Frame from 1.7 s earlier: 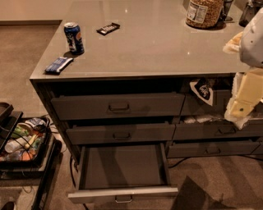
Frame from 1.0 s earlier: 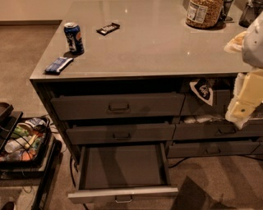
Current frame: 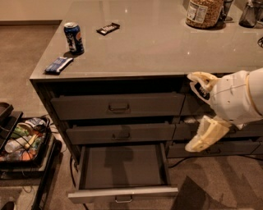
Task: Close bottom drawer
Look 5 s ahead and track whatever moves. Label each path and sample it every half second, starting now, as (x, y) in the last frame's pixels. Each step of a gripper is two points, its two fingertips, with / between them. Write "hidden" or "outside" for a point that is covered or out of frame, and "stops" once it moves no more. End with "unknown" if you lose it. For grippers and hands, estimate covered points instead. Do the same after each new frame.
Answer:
white robot gripper with yellow fingers: (189, 76)/(188, 148) (182, 82)/(181, 150) (176, 89)/(175, 152) (171, 99)/(168, 158) (170, 104)/(164, 161) (165, 103)/(163, 160) (158, 105)/(161, 160) (153, 108)/(159, 161) (152, 107)/(159, 161) (149, 119)/(152, 169) (145, 130)/(145, 176)

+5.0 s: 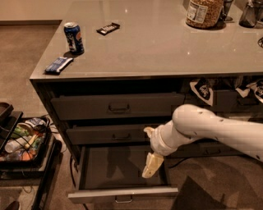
white robot gripper with yellow fingers: (145, 130)/(145, 176) (144, 132)/(142, 178) (143, 141)/(143, 187) (142, 155)/(145, 201) (140, 168)/(147, 208) (138, 178)/(144, 208) (138, 179)/(142, 208) (137, 178)/(141, 208) (134, 177)/(136, 208) (128, 176)/(129, 208) (123, 176)/(125, 208)

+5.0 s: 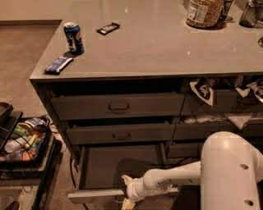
white robot gripper with yellow fingers: (123, 176)/(125, 208) (125, 179)/(128, 208) (130, 180)/(132, 208) (135, 182)/(136, 208) (140, 183)/(141, 208) (141, 186)/(141, 208) (140, 189)/(140, 208) (137, 197)/(138, 208) (136, 202)/(136, 204) (135, 199)/(135, 201) (134, 196)/(135, 198)

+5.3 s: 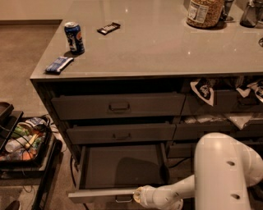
dark gray drawer with metal handle: (123, 173) (123, 171) (122, 169) (122, 165) (122, 165) (122, 164) (122, 160) (122, 156) (122, 153) (122, 151) (122, 151)
white robot gripper with yellow fingers: (134, 194)/(134, 196) (134, 192)/(134, 194) (135, 191)/(135, 193) (136, 189)/(137, 191) (136, 187)/(136, 189) (135, 182)/(136, 184) (136, 176)/(136, 178) (137, 171)/(137, 173) (138, 165)/(138, 167) (137, 163)/(137, 165) (136, 161)/(137, 164)

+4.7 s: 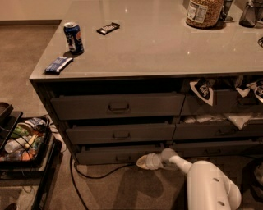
white robot gripper with yellow fingers: (137, 162)/(137, 164) (136, 161)/(136, 163) (135, 160)/(136, 162) (136, 160)/(136, 162) (139, 162)/(140, 164) (142, 164)/(143, 166) (145, 164)/(146, 167) (146, 167)/(147, 169) (144, 173)/(145, 176) (145, 176)/(146, 178) (146, 176)/(146, 179)

